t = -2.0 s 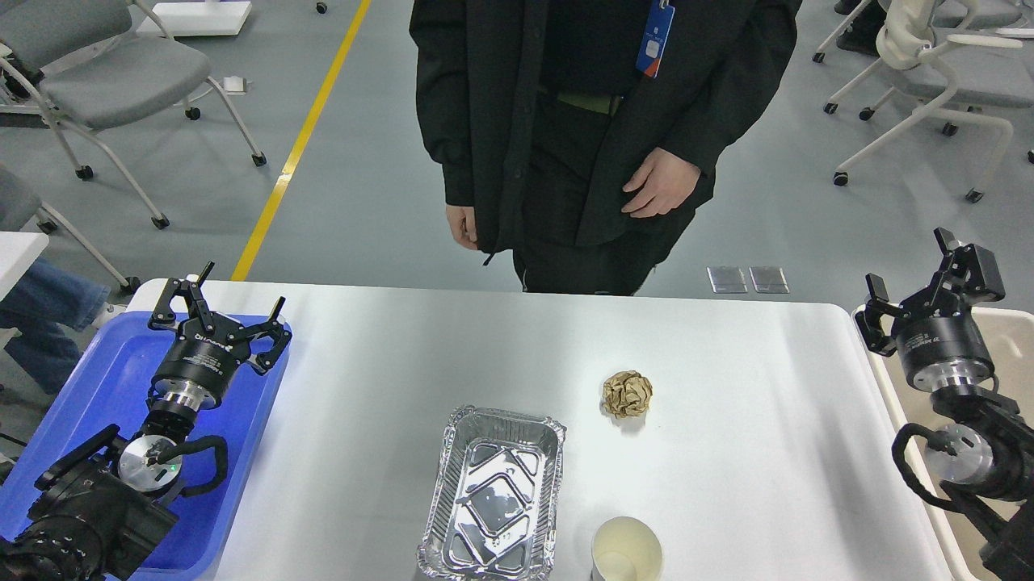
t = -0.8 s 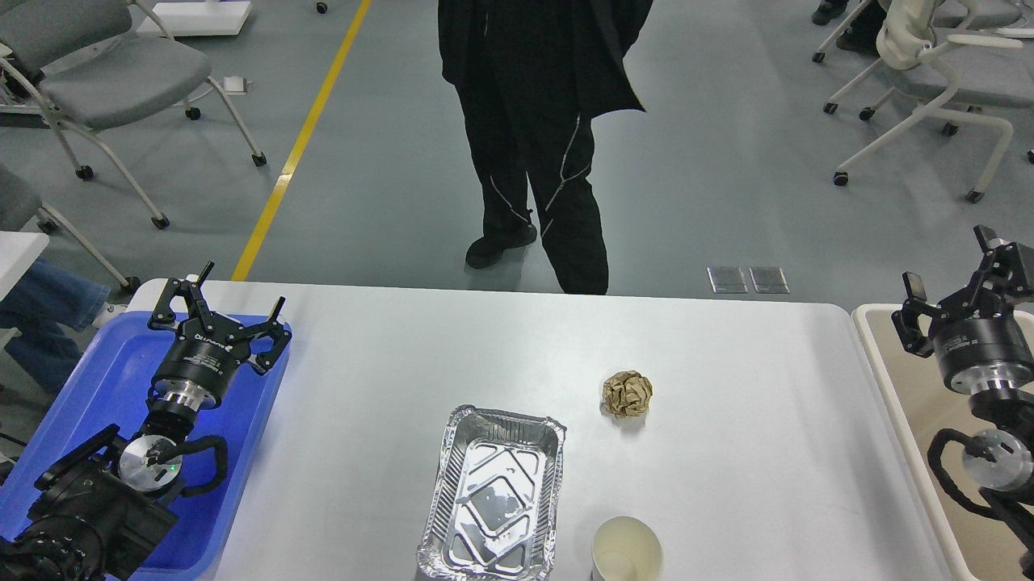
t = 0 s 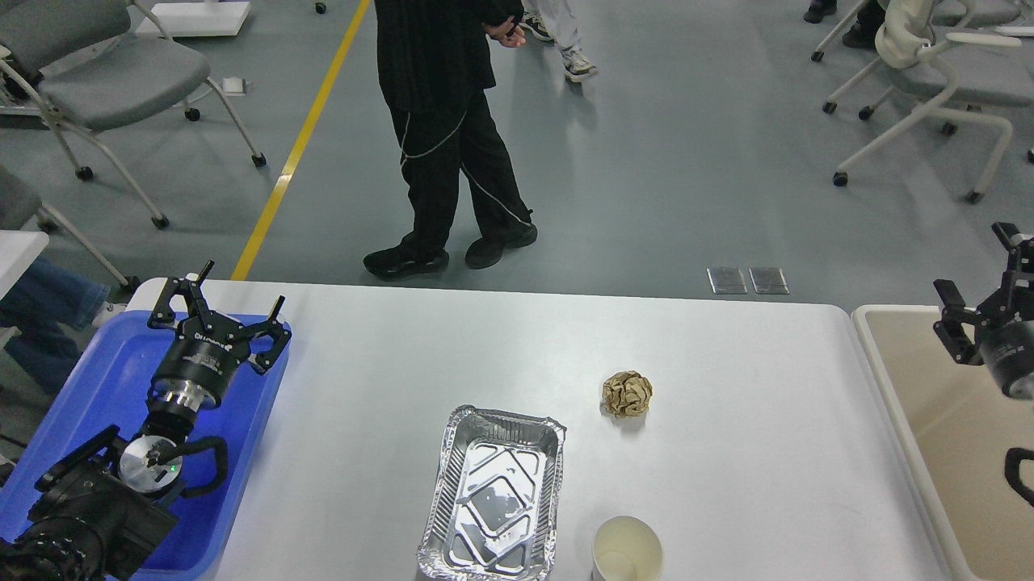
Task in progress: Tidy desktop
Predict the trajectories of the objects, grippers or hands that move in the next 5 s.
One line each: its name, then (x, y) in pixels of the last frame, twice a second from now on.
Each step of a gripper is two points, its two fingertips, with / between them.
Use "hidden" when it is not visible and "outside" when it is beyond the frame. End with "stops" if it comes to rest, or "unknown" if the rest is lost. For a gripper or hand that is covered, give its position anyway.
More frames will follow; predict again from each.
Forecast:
white paper cup: (625, 558) (625, 558) (625, 558) (625, 558) (625, 558) (625, 558) (627, 560) (645, 552) (645, 544) (645, 501) (580, 369)
robot's right gripper: (1008, 217)/(952, 269) (928, 230)/(942, 279) (819, 364)/(866, 367) (706, 437)/(745, 406) (654, 532)/(682, 481) (630, 551)/(660, 503) (629, 559)/(662, 518) (638, 537)/(638, 537) (636, 531)/(636, 531) (639, 487)/(639, 487) (579, 362)/(579, 362)

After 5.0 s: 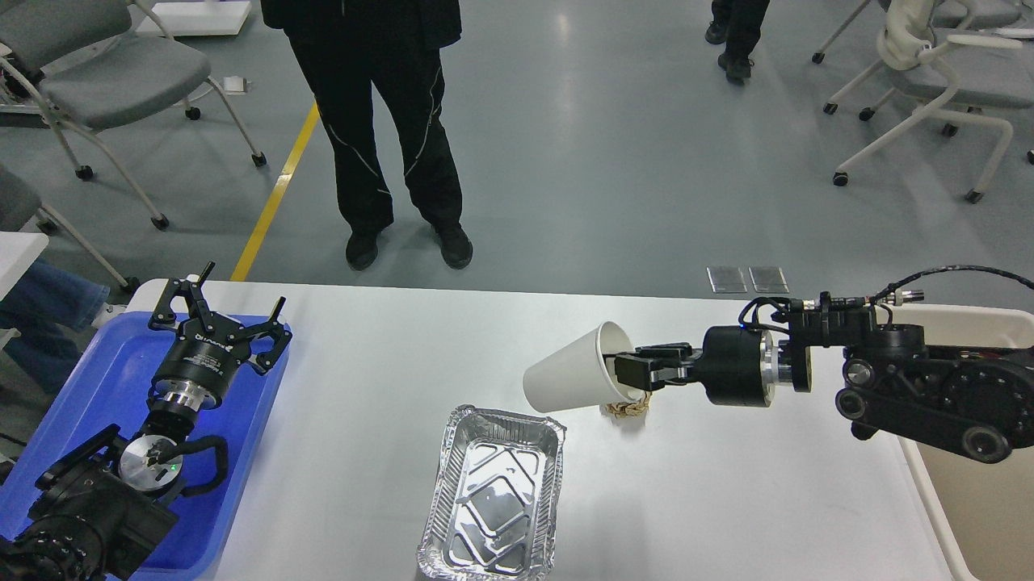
white paper cup: (580, 370) (609, 254) (858, 180) hidden hidden (1016, 423) (1012, 424) hidden hidden hidden hidden
robot's right gripper: (579, 363)/(579, 363) (583, 255)/(583, 255) (826, 176)/(826, 176) outside outside outside (1031, 407)/outside outside outside outside/(1024, 63) (997, 62)/(922, 126)

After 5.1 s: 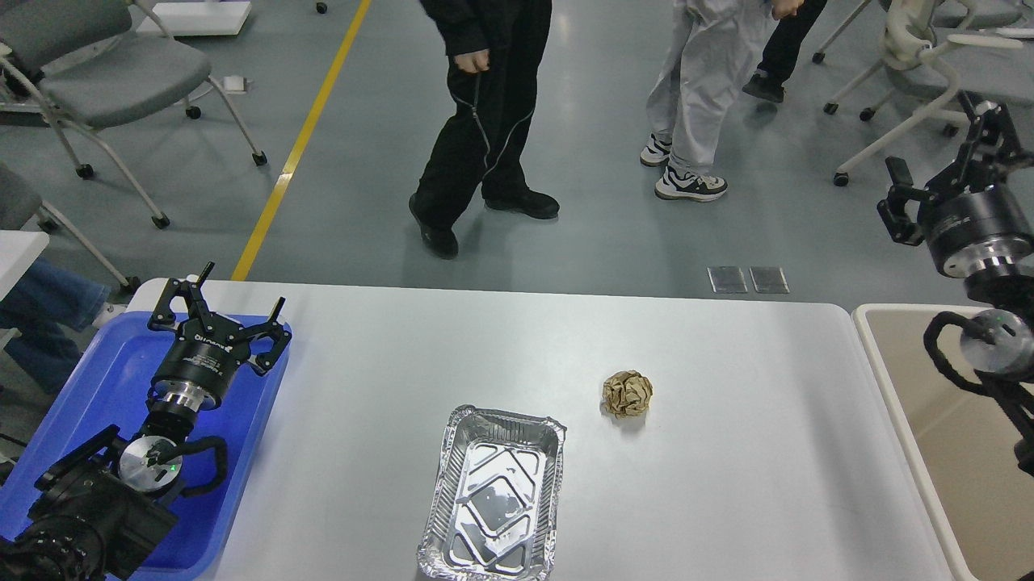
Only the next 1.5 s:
robot's right gripper: (982, 82)/(910, 142) (904, 203)/(846, 248) (883, 228)/(827, 270) unknown

